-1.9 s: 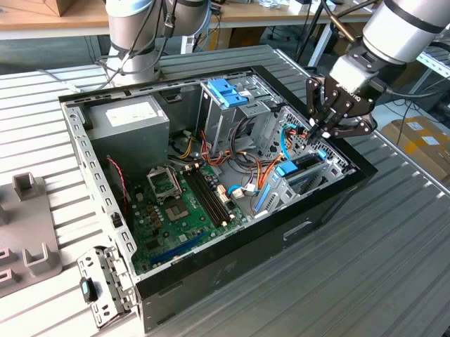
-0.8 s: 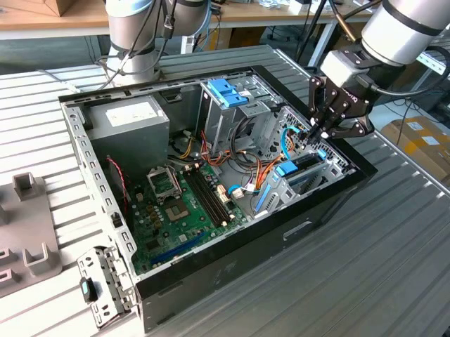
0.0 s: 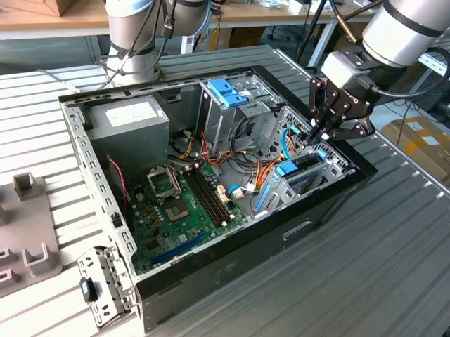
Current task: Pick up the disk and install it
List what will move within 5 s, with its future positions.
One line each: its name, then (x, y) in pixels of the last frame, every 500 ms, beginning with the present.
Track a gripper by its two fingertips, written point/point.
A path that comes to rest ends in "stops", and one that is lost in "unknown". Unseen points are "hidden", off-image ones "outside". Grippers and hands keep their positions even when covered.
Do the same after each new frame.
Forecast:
black SATA power cable connector: (307, 142) (307, 143) (307, 143) (307, 144) (307, 145) (309, 148) (310, 150) (311, 153) (310, 154) stops
gripper: (314, 137)/(316, 140) (314, 138)/(316, 141) (313, 138)/(316, 141) (313, 139)/(316, 142) (313, 140)/(316, 143) (314, 142)/(317, 145) (315, 145)/(318, 148) (315, 147)/(317, 150) (313, 149)/(316, 152) stops

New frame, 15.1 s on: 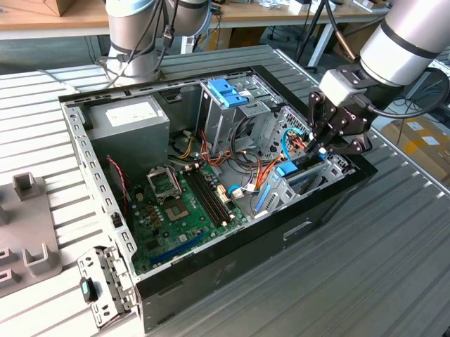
gripper: (312, 151)/(315, 154) (312, 152)/(314, 155) (312, 152)/(314, 155) (312, 152)/(314, 155) (310, 150)/(315, 157) (313, 146)/(318, 152) (318, 139)/(323, 145) (322, 138)/(323, 139) (323, 140)/(323, 140) (322, 145)/(322, 145) (319, 147)/(319, 148)

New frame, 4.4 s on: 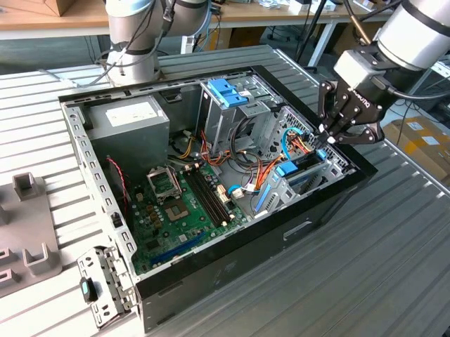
gripper: (322, 144)/(322, 144) (320, 147)/(320, 147) (317, 147)/(317, 147) (315, 148)/(315, 148) (314, 150)/(314, 151) (313, 151)/(314, 151) (316, 148)/(316, 148) (330, 134)/(330, 134) (330, 133)/(331, 133) (330, 133)/(331, 133) (326, 128)/(335, 138)

